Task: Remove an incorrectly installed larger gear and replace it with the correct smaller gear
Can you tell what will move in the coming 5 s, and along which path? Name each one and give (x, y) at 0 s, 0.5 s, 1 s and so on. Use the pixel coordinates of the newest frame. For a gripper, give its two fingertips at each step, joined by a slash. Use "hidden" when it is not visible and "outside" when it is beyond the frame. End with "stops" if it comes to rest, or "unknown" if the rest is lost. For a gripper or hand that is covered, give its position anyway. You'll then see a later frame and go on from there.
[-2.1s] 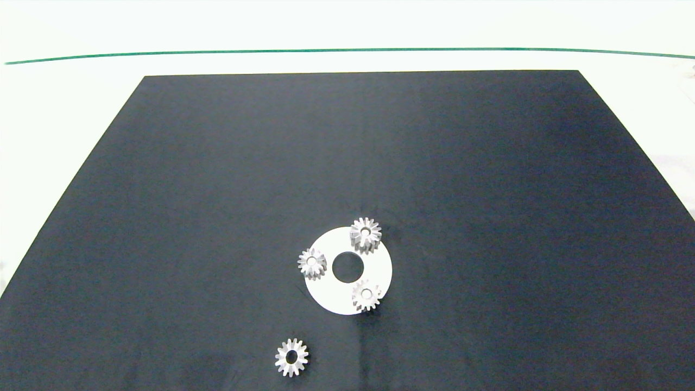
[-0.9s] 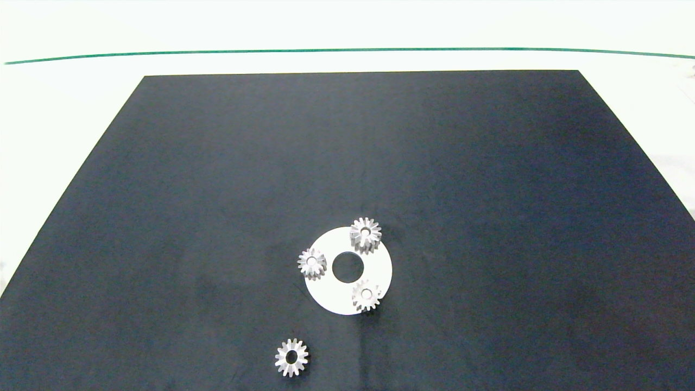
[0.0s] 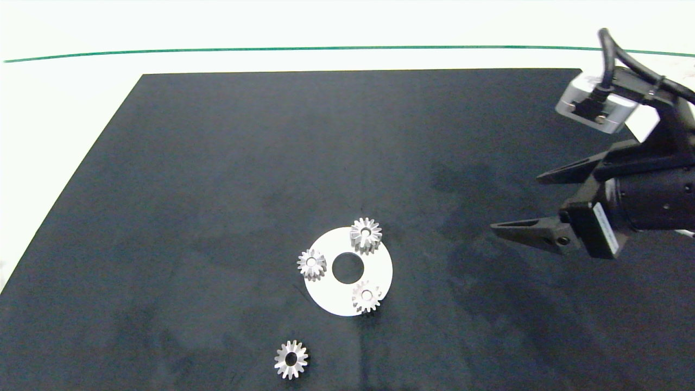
robot's right gripper: (505, 224)/(551, 178) (415, 246)/(452, 192) (375, 244)/(412, 192) (354, 243)/(391, 196) (348, 249)/(384, 205) (349, 248)/(379, 211) (352, 246)/(376, 216) (354, 243)/(373, 220) (357, 241)/(371, 225) stops

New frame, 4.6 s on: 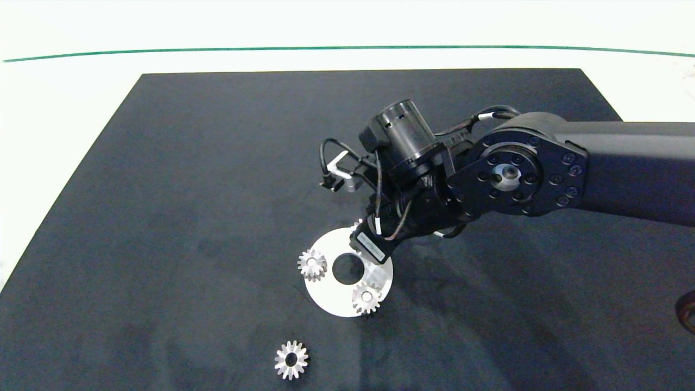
larger silver gear: (366, 234) (366, 234) (366, 234) (366, 234) (368, 238) (371, 244) (376, 254) (381, 264) (387, 273) stops
ring-shaped metal gear carrier: (349, 272) (349, 272) (349, 272) (349, 272) (349, 274) (353, 283) (358, 294) (365, 305) (372, 314) stops
robot's right gripper: (358, 235)/(369, 222) (358, 236)/(368, 223) (361, 235)/(371, 222) (349, 251)/(386, 208) (348, 252)/(385, 208) (347, 248)/(385, 202) (376, 311)/(403, 258) (394, 318)/(424, 266) (354, 250)/(396, 209) (368, 269)/(408, 224) (372, 276)/(411, 229)

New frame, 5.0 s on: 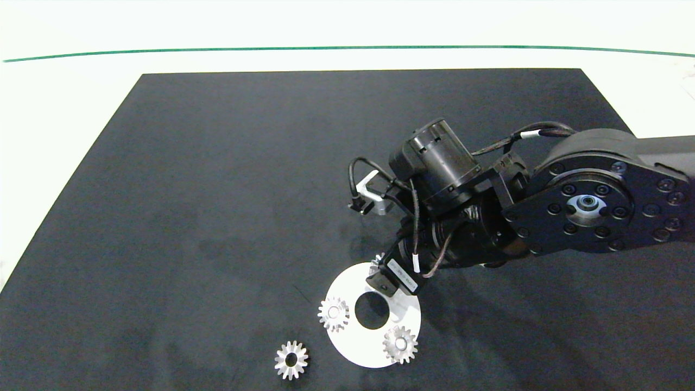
larger silver gear: (387, 273) (387, 273) (387, 273) (387, 273) (387, 273) (387, 273) (387, 272) (391, 267) (403, 263) hidden (465, 267)
robot's right gripper: (372, 276)/(411, 229) (370, 286)/(407, 237) (372, 287)/(405, 243) (375, 285)/(402, 249) (377, 281)/(399, 253) (380, 279)/(395, 259) (381, 275)/(391, 261) (384, 272)/(395, 258) (403, 263)/(415, 247) (420, 258)/(433, 242) (430, 288)/(471, 231)

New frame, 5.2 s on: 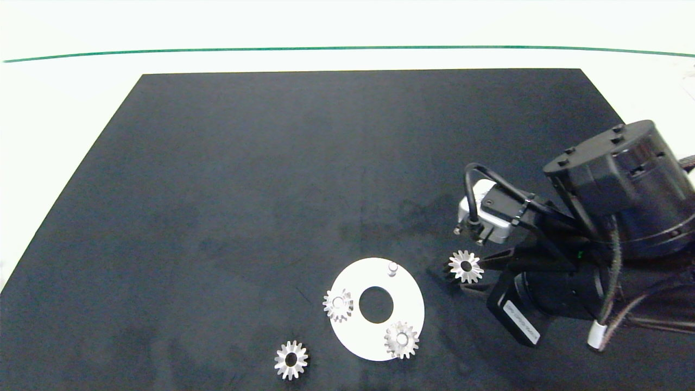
robot's left gripper: outside outside outside/(24, 307) (113, 322)/outside (217, 302)/(260, 372) (245, 332)/outside (262, 330)/outside (278, 329)/outside (284, 336)/outside (290, 343)/(314, 389) (289, 352)/(307, 387)
robot's right gripper: (453, 302)/(495, 243) (536, 324)/(583, 263) (609, 271)/(674, 213) (638, 258)/outside (637, 248)/outside (634, 250)/outside (630, 254)/outside (631, 254)/outside stops

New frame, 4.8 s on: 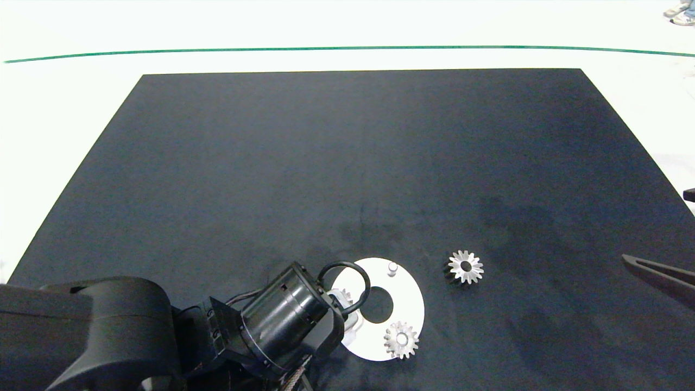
smaller silver gear: hidden hidden hidden (280, 338) (294, 288) (354, 256) hidden hidden hidden hidden hidden
robot's left gripper: (288, 350)/(308, 390) (294, 352)/(309, 380) (294, 355)/(306, 375) (284, 337)/(297, 357) (295, 279)/(310, 299) (359, 247)/(375, 265) (397, 249)/(412, 267) (410, 243)/(425, 260) (408, 245)/(423, 261) (404, 256)/(419, 272) (389, 252)/(402, 268)
robot's right gripper: (628, 255)/(694, 191) (625, 256)/(691, 192) (622, 258)/(688, 194) (616, 260)/(681, 196) (635, 258)/outside (645, 256)/outside (656, 253)/outside outside outside outside outside

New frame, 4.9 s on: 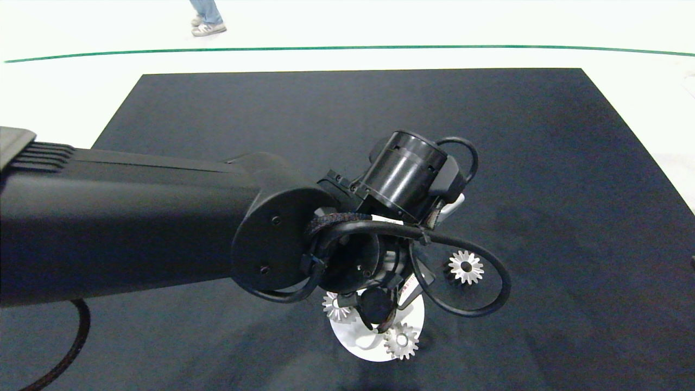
robot's left gripper: (393, 251)/(406, 266) (389, 250)/(403, 265) (393, 249)/(407, 264) (398, 255)/(412, 271) (399, 257)/(412, 272) (399, 255)/(413, 270) (395, 255)/(409, 270) (393, 256)/(406, 271) (393, 257)/(406, 272) (395, 259)/(408, 274) (381, 243)/(426, 298)
robot's right gripper: outside outside outside outside outside outside outside outside outside stops

